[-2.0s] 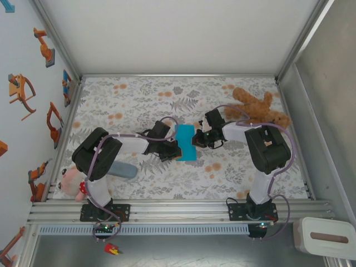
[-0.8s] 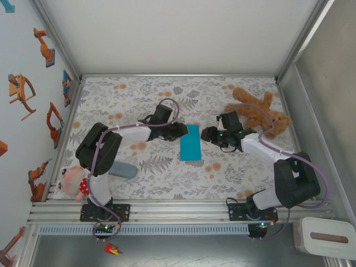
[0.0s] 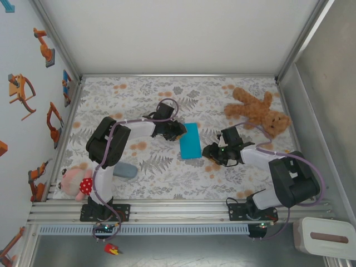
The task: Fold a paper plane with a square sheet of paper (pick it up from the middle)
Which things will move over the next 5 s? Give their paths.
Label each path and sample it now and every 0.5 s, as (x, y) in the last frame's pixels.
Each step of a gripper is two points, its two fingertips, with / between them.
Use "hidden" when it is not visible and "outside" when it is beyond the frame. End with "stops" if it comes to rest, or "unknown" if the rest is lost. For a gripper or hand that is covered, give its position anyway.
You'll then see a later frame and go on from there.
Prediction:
robot's right gripper: (203, 154)/(208, 158) (200, 155)/(204, 157) (200, 154)/(202, 156) (200, 153)/(201, 154) (199, 152)/(199, 152) (200, 151)/(200, 151) (196, 146)/(196, 146) (190, 143)/(190, 143) stops

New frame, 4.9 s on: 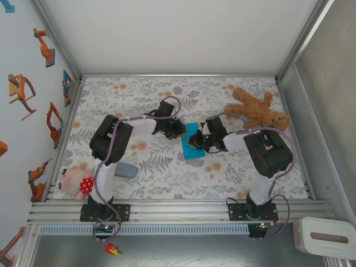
robot's left gripper: (185, 135)/(187, 134) (185, 135)/(187, 134) (185, 135)/(187, 134) (185, 135)/(187, 134) (185, 134)/(187, 133) (176, 127)/(178, 126) (174, 133)/(176, 132) (185, 139)/(185, 139) (186, 141)/(186, 141) stops

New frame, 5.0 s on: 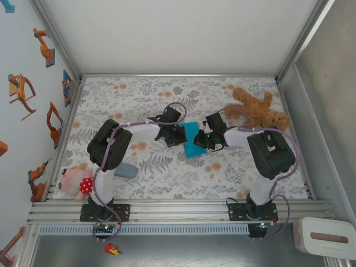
robot's left gripper: (185, 142)/(185, 142) (186, 141)/(187, 141) (192, 147)/(193, 147) (193, 150)/(193, 150) (192, 151)/(192, 151) (191, 153)/(191, 153) (189, 153)/(189, 153) (183, 158)/(183, 158) (188, 150)/(188, 150) (188, 153)/(188, 153) (188, 153)/(188, 153)

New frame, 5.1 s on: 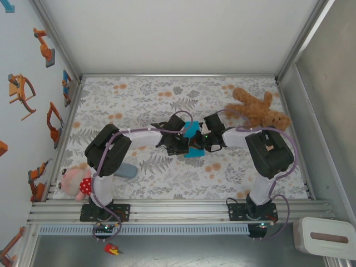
robot's left gripper: (187, 153)/(187, 153) (187, 153)/(187, 153) (187, 153)/(187, 153) (187, 152)/(187, 152) (195, 145)/(195, 145) (189, 153)/(189, 153) (183, 157)/(183, 157) (186, 138)/(190, 136) stops
robot's right gripper: (189, 145)/(189, 145) (198, 140)/(198, 140) (203, 130)/(203, 131) (196, 141)/(196, 141) (196, 140)/(196, 140) (197, 140)/(197, 140) (196, 140)/(197, 140) (198, 135)/(203, 138) (197, 136)/(201, 140) stops

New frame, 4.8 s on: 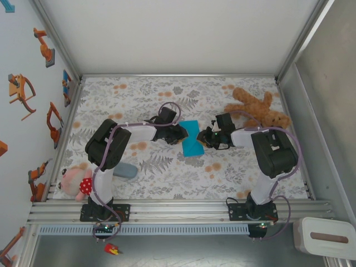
blue folded paper: (191, 139) (191, 138) (191, 137) (187, 128) (182, 117) (180, 111) (178, 115) (159, 118) (159, 129) (165, 137) (167, 139)
robot's left gripper: (185, 139)/(187, 137) (185, 139)/(188, 137) (185, 139)/(188, 137) (179, 138)/(184, 135) (172, 129)/(180, 122) (177, 123)/(181, 119) (177, 123)/(177, 122) (160, 124)/(161, 124) (154, 129)/(155, 129) (172, 141)/(179, 143) (158, 134)/(174, 131)
robot's right gripper: (197, 139)/(199, 141) (195, 138)/(197, 139) (192, 136)/(193, 138) (191, 135)/(192, 135) (185, 116)/(185, 116) (183, 110)/(183, 110) (185, 115)/(186, 119) (207, 112)/(213, 116) (218, 116)/(225, 119) (224, 119)/(231, 122) (204, 128)/(212, 131)

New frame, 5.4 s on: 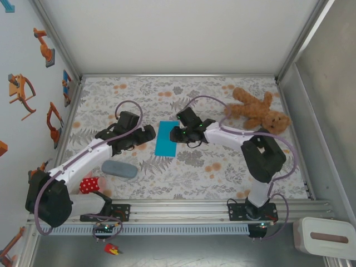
blue folded paper: (167, 139) (167, 139) (174, 145) stops
robot's left gripper: (134, 139)/(151, 133) (130, 140)/(147, 132) (140, 141)/(155, 134) (153, 153)/(165, 146) (163, 160)/(168, 156) (167, 160)/(170, 158) (169, 155)/(172, 153) (168, 148)/(170, 146) (170, 147)/(170, 147) stops
robot's right gripper: (172, 137)/(177, 138) (167, 145)/(171, 145) (175, 148)/(179, 148) (179, 142)/(182, 143) (180, 147)/(183, 148) (181, 147)/(183, 147) (180, 146)/(183, 147) (180, 146)/(182, 147) (180, 142)/(187, 143) (175, 145)/(184, 141) (169, 158)/(177, 152)

